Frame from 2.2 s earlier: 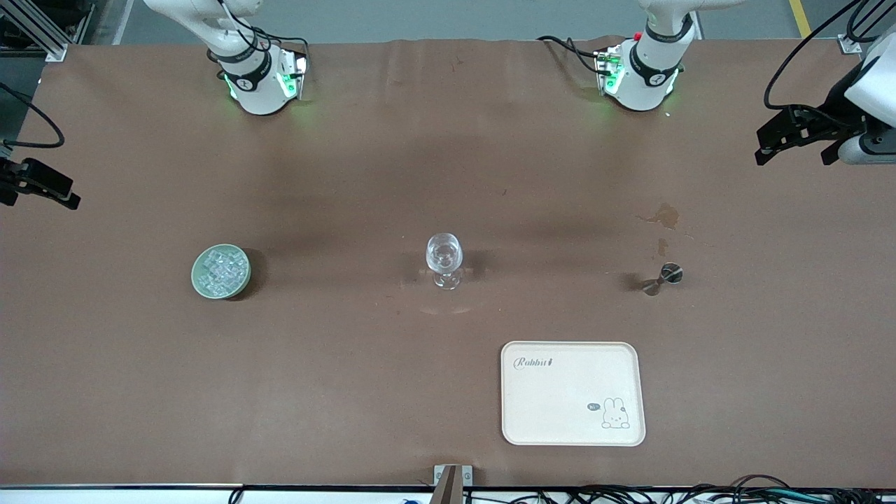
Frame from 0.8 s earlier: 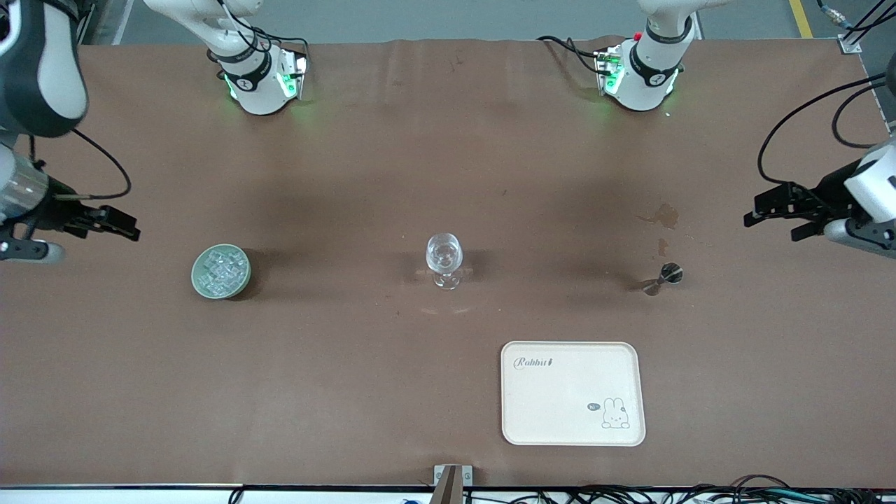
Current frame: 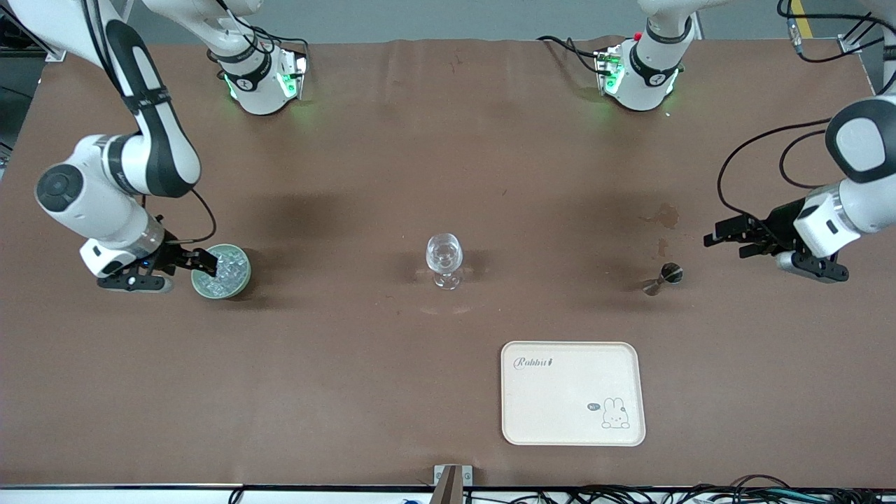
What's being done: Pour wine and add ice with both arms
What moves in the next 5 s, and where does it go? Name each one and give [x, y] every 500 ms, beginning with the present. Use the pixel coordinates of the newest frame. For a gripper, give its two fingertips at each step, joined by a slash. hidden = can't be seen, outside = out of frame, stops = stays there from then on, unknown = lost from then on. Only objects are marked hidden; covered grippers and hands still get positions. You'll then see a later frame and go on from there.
ice cube: [228, 266] [228, 266] [228, 266] [228, 266] [228, 266] [228, 266] [228, 266] [225, 267] [204, 265] [180, 249] [150, 227]
robot's left gripper: [706, 242]/[739, 253] [696, 266]/[721, 260] [699, 285]/[715, 262] [692, 289]/[707, 263] [685, 291]/[696, 261] [667, 296]/[671, 265] [662, 295]/[663, 271] [657, 295]/[658, 272] [654, 288]/[655, 271] [654, 284]/[655, 276] [655, 291]/[656, 283]
robot's right gripper: [172, 271]/[210, 272] [193, 271]/[229, 271] [201, 270]/[232, 271] [213, 270]/[237, 271] [218, 271]/[233, 272] [221, 272]/[230, 272] [219, 270]/[229, 270] [214, 272]/[223, 273] [191, 271]/[202, 272] [172, 256]/[183, 256] [130, 228]/[142, 229]

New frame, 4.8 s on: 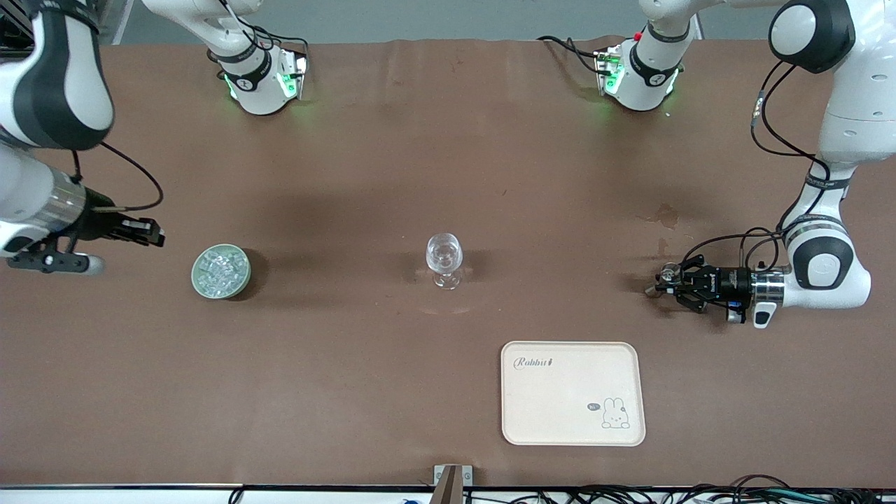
metal jigger: [664, 281] [644, 290] [625, 298] [589, 296] [541, 281] [503, 266] [482, 250] [468, 241] [463, 239] [458, 236] [456, 233]
ice cube: [162, 235] [136, 219] [110, 203] [101, 197] [98, 195] [99, 195] [104, 199] stops
robot's left gripper: [656, 286]/[656, 278] [651, 297]/[651, 288] [625, 305]/[625, 295] [575, 310]/[576, 299] [523, 298]/[523, 288] [502, 274]/[503, 264] [482, 257]/[483, 247] [481, 250]/[482, 241] [476, 249]/[476, 239] stops
robot's right gripper: [150, 241]/[162, 242] [111, 211]/[124, 212] [93, 206]/[107, 207] [83, 202]/[98, 202] [77, 200]/[91, 200] [83, 202]/[97, 203] [90, 205]/[105, 205] [95, 211]/[109, 212] stops

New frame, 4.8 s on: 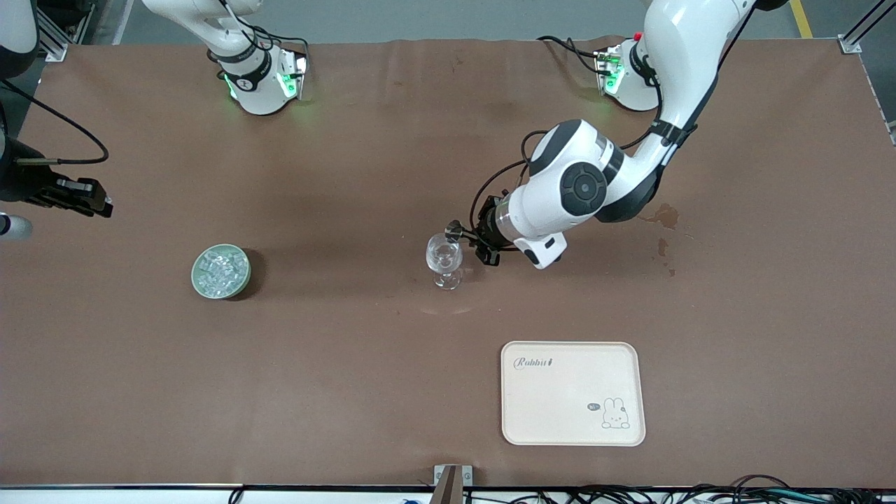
metal jigger: [455, 232] [457, 235] [458, 236] [457, 236] [458, 238] [456, 239] [455, 240] [459, 244] [472, 249] [510, 272] [548, 310]
ice cube: [109, 204] [109, 204] [109, 204] [109, 204] [109, 204] [109, 204] [109, 204] [109, 204] [114, 204] [155, 203] [228, 205]
robot's left gripper: [473, 244]/[473, 234] [472, 244]/[472, 234] [479, 244]/[479, 234] [481, 243]/[481, 234] [482, 246]/[481, 236] [481, 245]/[480, 236] [480, 246]/[480, 236] [483, 251]/[483, 242] [491, 257]/[492, 247] [520, 280]/[522, 269] [546, 327]/[546, 315]
robot's right gripper: [95, 211]/[109, 212] [96, 211]/[110, 212] [96, 211]/[110, 211] [96, 211]/[110, 211] [96, 211]/[110, 211] [96, 211]/[110, 211] [96, 211]/[110, 211] [96, 211]/[110, 211] [98, 210]/[112, 211] [137, 208]/[150, 209] [210, 213]/[224, 215]

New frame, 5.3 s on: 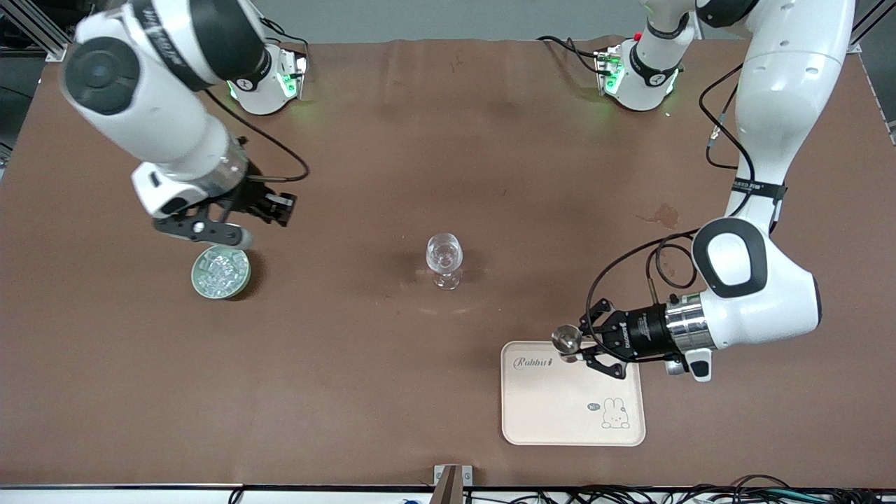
metal jigger: [566, 343] [573, 352] [580, 360] [583, 367] [587, 374] stops
ice cube: [291, 211] [357, 219] [421, 227] [435, 239] [448, 249] [448, 252] stops
robot's left gripper: [563, 354]/[561, 342] [579, 367]/[577, 357] [574, 368]/[572, 358] [583, 377]/[580, 368] [581, 382]/[578, 373] [579, 383]/[575, 373] [590, 398]/[578, 367] [619, 396]/[607, 352] [639, 377]/[632, 330] [658, 357]/[657, 309] [659, 311]/[679, 270]
robot's right gripper: [272, 218]/[285, 221] [349, 222]/[361, 225] [396, 230]/[407, 234] [422, 245]/[433, 249] [426, 252]/[436, 256] [426, 254]/[436, 258] [427, 256]/[437, 259] [424, 255]/[440, 261] [418, 252]/[448, 262] [370, 252]/[413, 269] [240, 248]/[287, 267]

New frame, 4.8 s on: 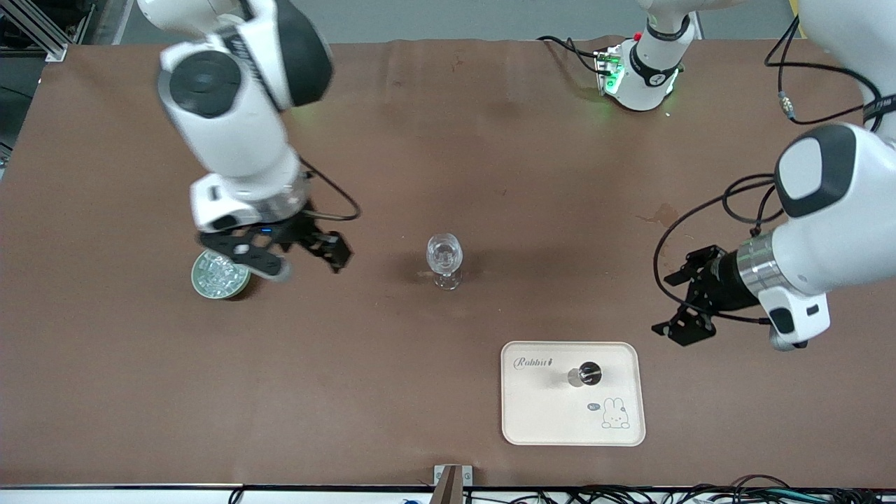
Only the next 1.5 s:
robot's left gripper: [656, 329]/[667, 284] [664, 276]/[701, 245] [700, 235]/[753, 220] [736, 174]/[795, 168]
robot's right gripper: [292, 249]/[338, 268] [140, 238]/[191, 256] [39, 196]/[98, 209] outside/[50, 187]

